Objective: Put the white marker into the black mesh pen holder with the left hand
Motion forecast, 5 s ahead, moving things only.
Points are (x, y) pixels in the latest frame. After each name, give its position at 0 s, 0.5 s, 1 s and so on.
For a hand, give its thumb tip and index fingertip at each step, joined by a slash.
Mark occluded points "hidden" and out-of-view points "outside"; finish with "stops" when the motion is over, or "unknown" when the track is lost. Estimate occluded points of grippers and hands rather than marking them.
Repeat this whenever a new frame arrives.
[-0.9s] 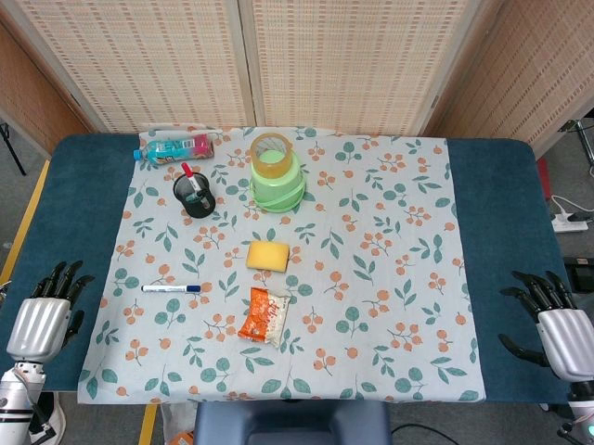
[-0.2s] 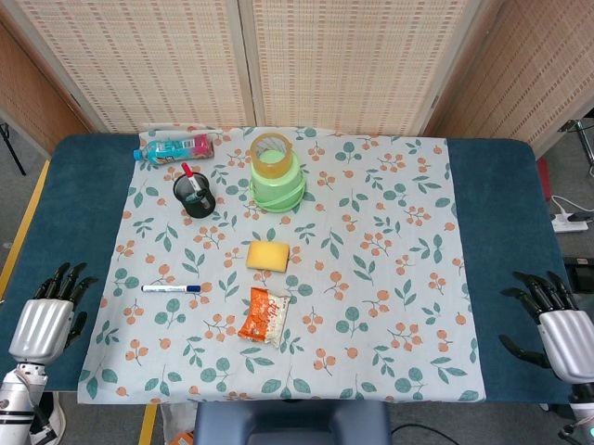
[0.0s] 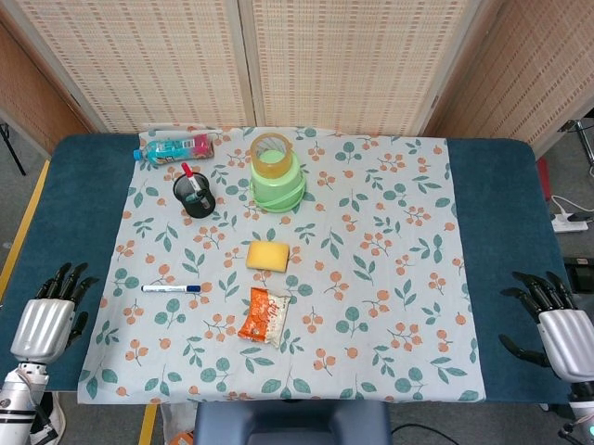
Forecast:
white marker with blue cap: (171, 288) (171, 288) (171, 288) (171, 289) (171, 292) (162, 275) (139, 222) (172, 178) (181, 176) (182, 186) (182, 189)
left robot hand: (86, 312)/(99, 279) (132, 297)/(147, 267) (164, 290)/(177, 268) (164, 295)/(174, 279) (166, 294)/(174, 284) (155, 277)/(164, 268) (133, 226)/(141, 214) (171, 181)/(179, 168) (182, 180)/(190, 169) (186, 177)/(198, 154) (173, 175)/(191, 133)
right robot hand: (499, 336)/(501, 292) (504, 334)/(506, 289) (505, 334)/(507, 289) (506, 332)/(509, 287) (510, 332)/(512, 287) (510, 331)/(514, 287) (509, 331)/(512, 287) (521, 326)/(527, 283) (533, 323)/(542, 279) (528, 322)/(536, 279) (522, 324)/(528, 281)

